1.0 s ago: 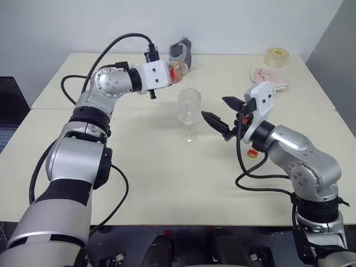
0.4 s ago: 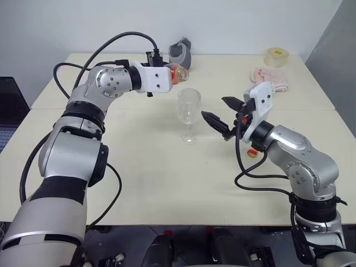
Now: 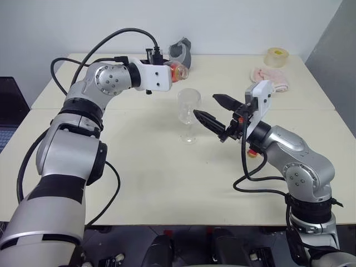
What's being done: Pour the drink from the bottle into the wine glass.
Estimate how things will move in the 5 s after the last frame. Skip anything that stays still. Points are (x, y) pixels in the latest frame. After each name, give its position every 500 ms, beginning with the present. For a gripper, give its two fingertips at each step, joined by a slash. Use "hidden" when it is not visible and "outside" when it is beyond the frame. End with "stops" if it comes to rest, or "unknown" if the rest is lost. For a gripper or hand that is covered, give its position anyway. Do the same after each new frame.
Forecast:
clear plastic bottle of red drink: (164, 70) (165, 67) (164, 67) (164, 67) (163, 66) (164, 63) (164, 61) (163, 58) (163, 56) (163, 56) (167, 54)
left gripper: (166, 77)/(167, 59) (166, 75)/(170, 57) (165, 75)/(170, 57) (164, 75)/(171, 58) (163, 74)/(171, 57) (164, 71)/(173, 56) (164, 68)/(173, 53) (164, 66)/(172, 50) (164, 63)/(172, 47) (164, 64)/(172, 48) (168, 61)/(174, 43)

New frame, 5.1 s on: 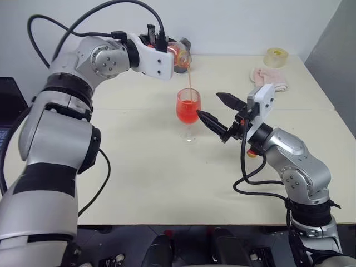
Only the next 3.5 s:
clear plastic bottle of red drink: (167, 53) (165, 43) (123, 76) (118, 118) (126, 112) (132, 113) stops
left gripper: (170, 61)/(175, 41) (174, 50)/(156, 38) (134, 75)/(116, 72) (126, 112)/(110, 110) (135, 106)/(117, 104) (145, 110)/(121, 105) (144, 117)/(121, 112) (146, 136)/(125, 132)
right gripper: (197, 110)/(216, 93) (197, 110)/(217, 93) (202, 152)/(217, 127) (199, 159)/(213, 134) (200, 152)/(215, 130) (200, 148)/(216, 126) (200, 147)/(216, 125) (207, 154)/(223, 133)

